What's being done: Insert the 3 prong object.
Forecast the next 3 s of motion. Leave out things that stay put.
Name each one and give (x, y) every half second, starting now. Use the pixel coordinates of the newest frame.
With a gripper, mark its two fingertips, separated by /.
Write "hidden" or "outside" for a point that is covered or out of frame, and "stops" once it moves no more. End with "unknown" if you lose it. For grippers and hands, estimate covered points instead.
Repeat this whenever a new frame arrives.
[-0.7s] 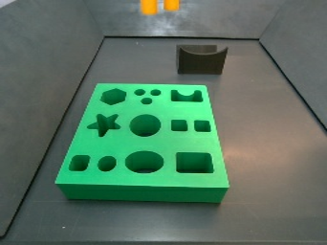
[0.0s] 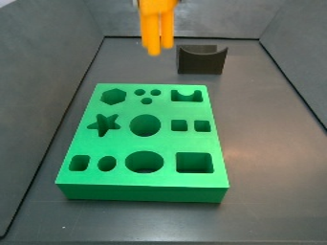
orange three-prong peg: (157, 14) (158, 43) (153, 53) (148, 63) (148, 74) (149, 84) (148, 87)
robot gripper: (137, 9)/(179, 3) (141, 46)/(181, 39) (137, 57)/(175, 49) (133, 68)/(169, 59) (134, 79)/(167, 70) (136, 88)/(168, 80) (135, 92)/(167, 83)

